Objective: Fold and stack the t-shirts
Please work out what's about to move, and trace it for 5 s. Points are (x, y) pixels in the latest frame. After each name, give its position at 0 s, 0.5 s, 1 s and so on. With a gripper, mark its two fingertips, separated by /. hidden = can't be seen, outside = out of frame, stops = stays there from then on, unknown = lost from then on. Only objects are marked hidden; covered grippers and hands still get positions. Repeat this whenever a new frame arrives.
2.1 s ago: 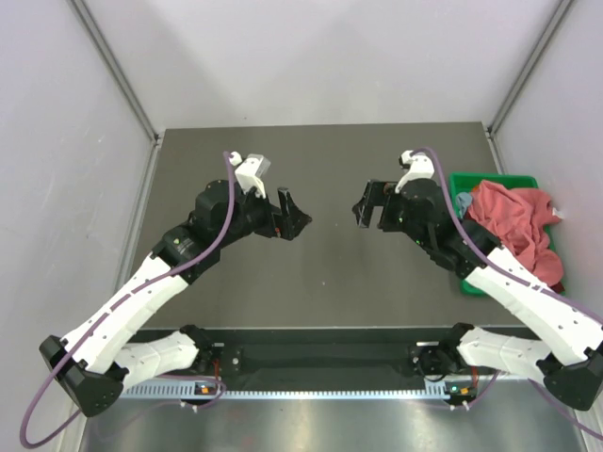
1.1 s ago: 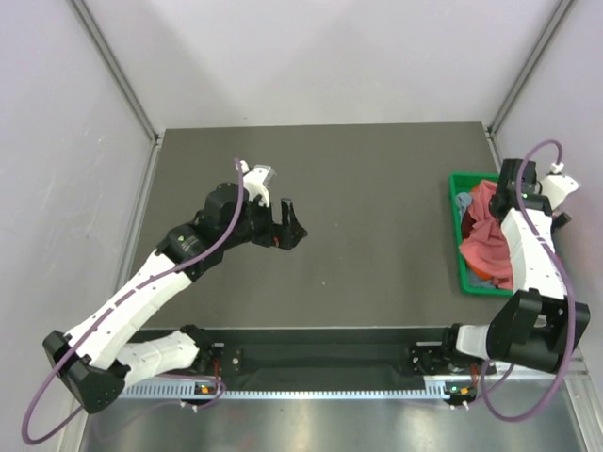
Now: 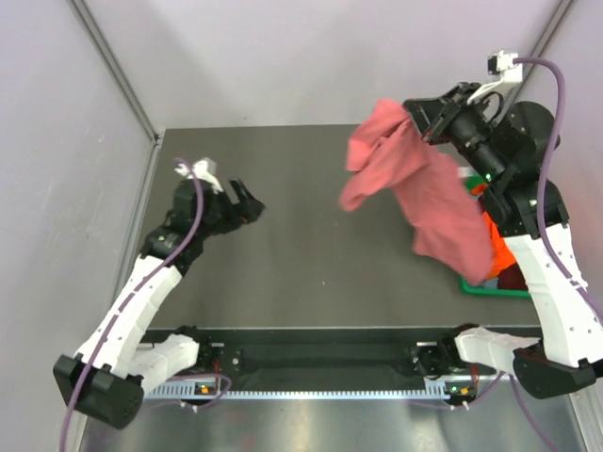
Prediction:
salmon pink t-shirt: (424, 190) (350, 237) (351, 237) (351, 237) (351, 237) (349, 242) (346, 249) stops
robot's left gripper: (238, 217)/(264, 206) (234, 229)/(257, 216) (264, 249)/(284, 238) (280, 242)/(293, 235) (291, 240)/(291, 240) (271, 191)/(271, 191) (265, 274)/(277, 272) (254, 264)/(267, 256) (251, 259)/(263, 251) stops
robot's right gripper: (407, 101)/(407, 101) (374, 265)/(383, 267) (375, 197)/(392, 201) (351, 179)/(366, 180) (341, 173)/(347, 173) (372, 136)/(372, 136) (410, 267)/(420, 271) (353, 199)/(364, 198) (313, 214)/(322, 209) (313, 216)/(316, 214) (331, 192)/(331, 192)

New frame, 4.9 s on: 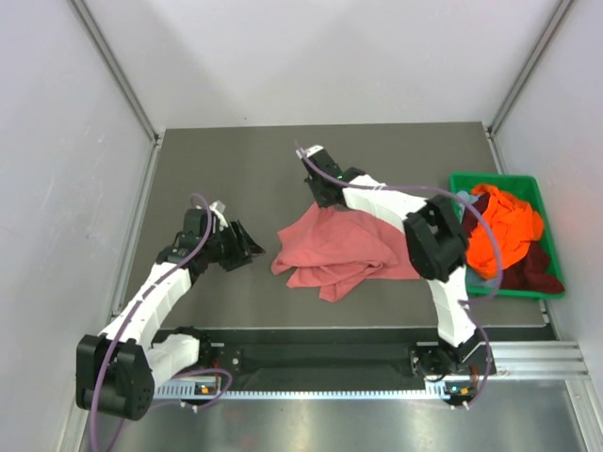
salmon pink t-shirt: (346, 249) (351, 246) (358, 246) (364, 246) (365, 245) (364, 233) (356, 186) (357, 218) (330, 209) (354, 136) (370, 257)
robot's left gripper: (252, 260)/(264, 252) (253, 261)/(266, 252) (282, 257)/(295, 252) (279, 275)/(291, 270) (288, 273)/(298, 270) (281, 224)/(281, 224) (172, 133)/(172, 133) (171, 146)/(171, 146) (203, 112)/(203, 112) (119, 107)/(119, 107) (91, 138)/(91, 138)
robot's right gripper: (326, 199)/(326, 199) (412, 195)/(412, 195) (449, 206)/(449, 206) (441, 204)/(441, 204) (435, 205)/(435, 205) (435, 168)/(435, 168) (544, 112)/(544, 112) (542, 127)/(542, 127) (437, 78)/(437, 78) (525, 72)/(525, 72) outside

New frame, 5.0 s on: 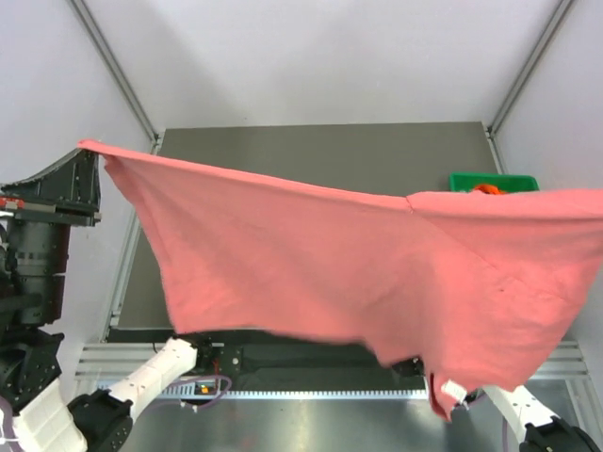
salmon pink t-shirt: (371, 266) (316, 286) (311, 252) (308, 228) (309, 229) (307, 232) (307, 235) (305, 243) (303, 251) stops
robot's left gripper: (93, 138)/(93, 138) (195, 147)/(195, 147) (216, 138)/(216, 138) (222, 123)/(222, 123) (219, 136)/(219, 136) (223, 149)/(223, 149) (219, 146)/(219, 146) (205, 160)/(205, 160) (198, 188)/(199, 188) (186, 187)/(191, 185) (208, 195)/(213, 193)
robot's right gripper: outside (440, 127)/(440, 127) (397, 115)/(397, 115) (391, 105)/(391, 105) (385, 121)/(385, 121) (383, 126)/(383, 126) (385, 149)/(385, 149) (389, 162)/(389, 162) (384, 211)/(385, 211) (383, 232)/(389, 231) (391, 207)/(398, 208)

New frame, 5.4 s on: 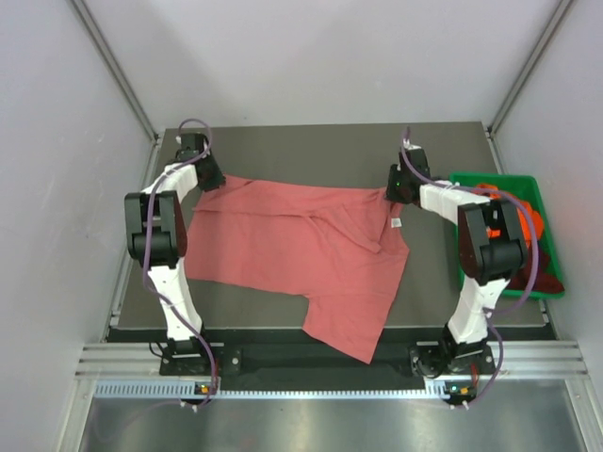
salmon pink t-shirt: (303, 251) (305, 245) (306, 241) (306, 241) (306, 241) (310, 242) stops
robot's left gripper: (219, 186)/(224, 184) (212, 182)/(216, 179) (205, 179)/(209, 176) (199, 195)/(203, 192) (199, 209)/(203, 207) (204, 224)/(209, 220) (204, 177)/(212, 174) (209, 179)/(217, 177) (213, 179)/(218, 178) (209, 176)/(218, 174) (212, 174)/(218, 173)
robot's right gripper: (387, 196)/(392, 197) (384, 170)/(384, 170) (385, 166)/(393, 167) (398, 193)/(406, 196) (408, 234)/(414, 237) (425, 240)/(425, 240) (404, 217)/(414, 219) (387, 195)/(395, 196) (384, 187)/(391, 188) stops

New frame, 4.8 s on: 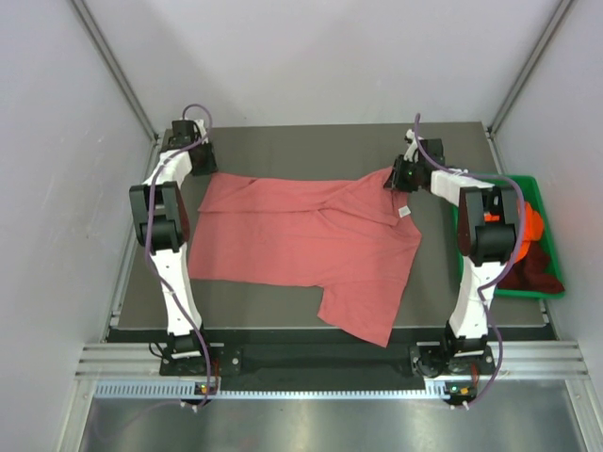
robot's left gripper: (210, 173)/(217, 171) (217, 172)/(217, 172) (211, 173)/(211, 173) (210, 173)/(210, 173) (207, 174)/(207, 174) (206, 168)/(212, 166) (219, 188)/(229, 185) (225, 198)/(234, 194) (225, 198)/(234, 194) (232, 204)/(241, 199) (287, 211)/(297, 208)
robot's right gripper: (384, 187)/(387, 187) (385, 187)/(385, 187) (396, 193)/(396, 193) (398, 198)/(398, 198) (399, 202)/(399, 202) (401, 202)/(407, 205) (354, 176)/(363, 174) (349, 198)/(357, 196) (350, 204)/(350, 204) (342, 230)/(342, 230) (363, 218)/(371, 217)

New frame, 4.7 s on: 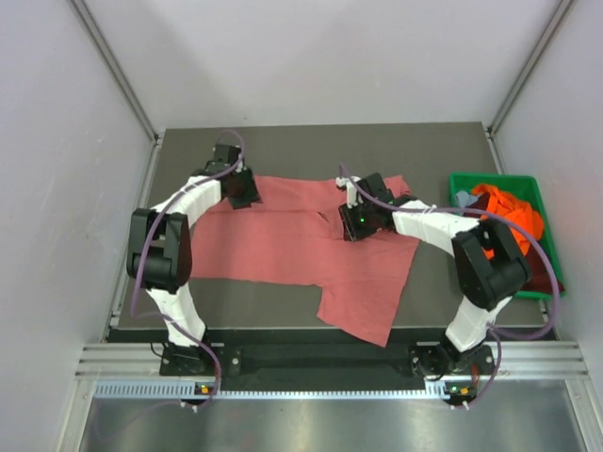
robot's left gripper: (252, 205)/(262, 202) (279, 188)/(288, 184) (239, 178)/(246, 172) (235, 176)/(242, 170) (225, 176)/(232, 168) (271, 187)/(281, 182) (317, 224)/(327, 221) (325, 230)/(334, 228) (327, 233)/(335, 230) (335, 234)/(335, 234) (337, 226)/(337, 226)
robot's right gripper: (346, 238)/(351, 235) (391, 206)/(398, 207) (395, 188)/(405, 191) (403, 185)/(403, 185) (405, 184)/(411, 187) (410, 198)/(417, 202) (395, 229)/(402, 233) (395, 226)/(401, 230) (396, 228)/(401, 232) (398, 229)/(398, 229) (401, 224)/(401, 224)

